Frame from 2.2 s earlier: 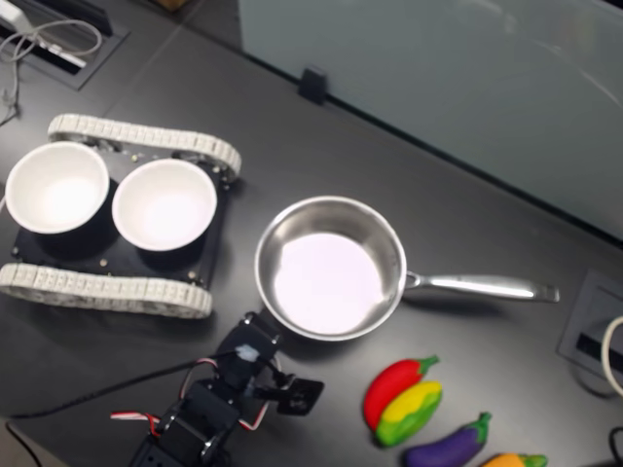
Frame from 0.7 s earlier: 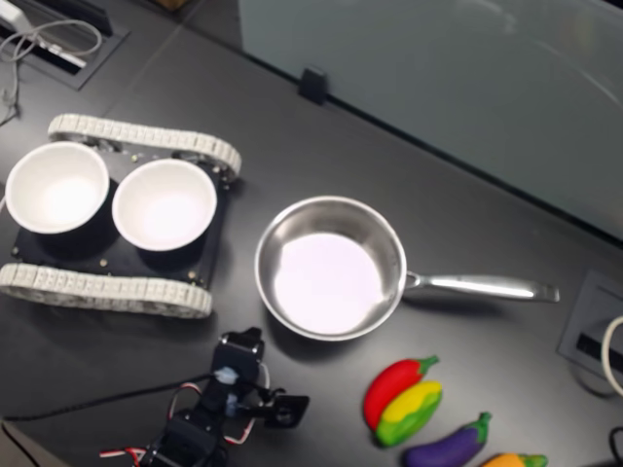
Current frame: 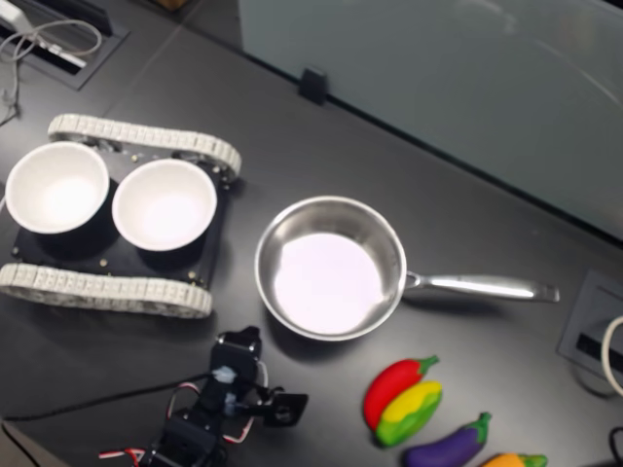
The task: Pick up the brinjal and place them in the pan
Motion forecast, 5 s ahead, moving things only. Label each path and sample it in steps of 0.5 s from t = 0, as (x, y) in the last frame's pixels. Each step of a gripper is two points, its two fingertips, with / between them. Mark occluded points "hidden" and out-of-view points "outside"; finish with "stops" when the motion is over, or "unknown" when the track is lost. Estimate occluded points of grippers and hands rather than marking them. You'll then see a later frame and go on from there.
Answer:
robot's right gripper: (253, 328)/(253, 330) (260, 329)/(258, 331) (262, 331)/(261, 332) (263, 353)/(262, 355) (272, 367)/(270, 369) (304, 378)/(302, 380) (351, 385)/(349, 386) (404, 415)/(402, 416) (433, 452)/(430, 453) outside (504, 459)/outside

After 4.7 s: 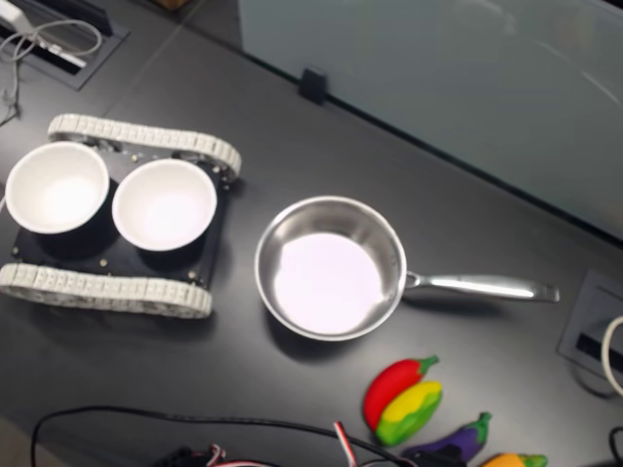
purple toy eggplant: (450, 448) (450, 448) (450, 448) (450, 448) (450, 448) (450, 448) (450, 448) (455, 450) (452, 451) (436, 454) (444, 451)
robot's right gripper: (494, 465)/outside (505, 456)/outside (511, 454)/outside (512, 452)/outside (499, 433)/(446, 463) (486, 432)/(437, 459) (471, 439)/(428, 460) (445, 449)/(431, 456) (442, 452)/(430, 457) (423, 457)/(411, 462) (436, 452)/(424, 456)

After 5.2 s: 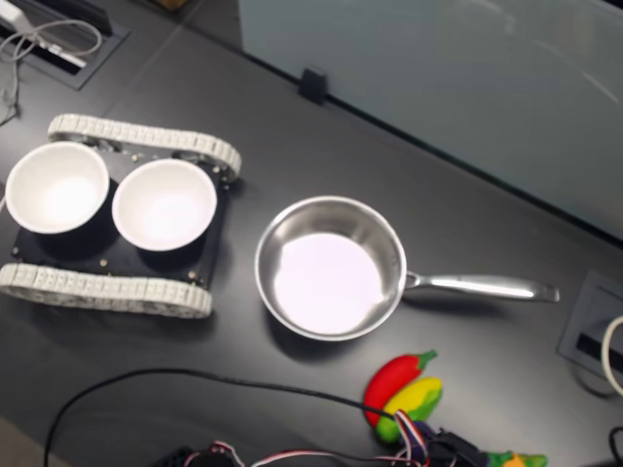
purple toy eggplant: (455, 448) (468, 432) (464, 405) (453, 377) (439, 348) (418, 309) (379, 283) (359, 273) (351, 274) (336, 272) (332, 267)
robot's right gripper: (451, 446)/(438, 450) (473, 425)/(459, 428) (472, 395)/(458, 400) (462, 368)/(449, 373) (452, 340)/(440, 346) (428, 287)/(418, 295) (380, 256)/(372, 265) (370, 252)/(363, 261) (358, 259)/(351, 268) (352, 250)/(332, 278) (358, 224)/(320, 282)

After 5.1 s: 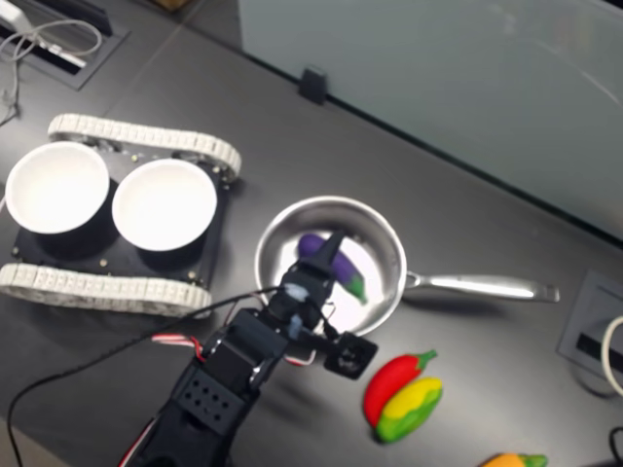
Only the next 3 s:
robot's right gripper: (360, 223)/(317, 287) (368, 229)/(326, 289) (334, 270)/(332, 272) (287, 266)/(286, 268) (267, 310)/(266, 312) (257, 339)/(256, 341) (258, 347)/(257, 349)

